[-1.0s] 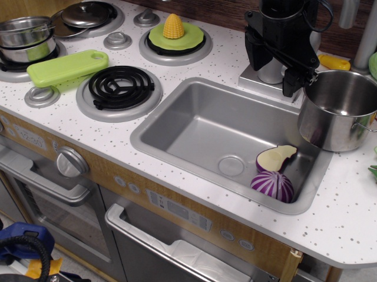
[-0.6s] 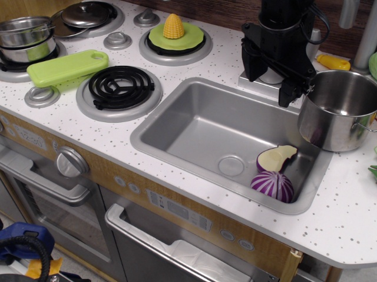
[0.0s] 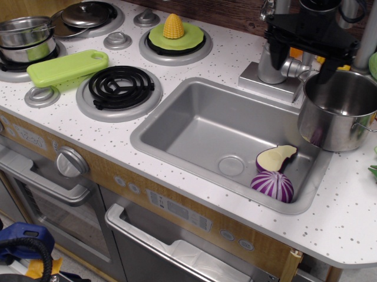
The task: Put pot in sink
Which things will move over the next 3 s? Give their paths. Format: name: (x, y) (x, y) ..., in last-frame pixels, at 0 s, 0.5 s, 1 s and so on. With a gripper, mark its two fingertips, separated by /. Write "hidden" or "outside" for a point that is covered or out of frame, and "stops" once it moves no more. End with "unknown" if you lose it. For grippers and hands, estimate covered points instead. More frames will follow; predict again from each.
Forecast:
large steel pot: (340, 110) (340, 110) (340, 110) (340, 118) (306, 115) (263, 110) (220, 104)
black robot gripper: (277, 69)/(322, 83) (279, 85)/(322, 93) (286, 100)/(325, 107) (297, 108)/(312, 109) (271, 102)/(280, 103) (236, 93)/(243, 94) (201, 83)/(206, 85)

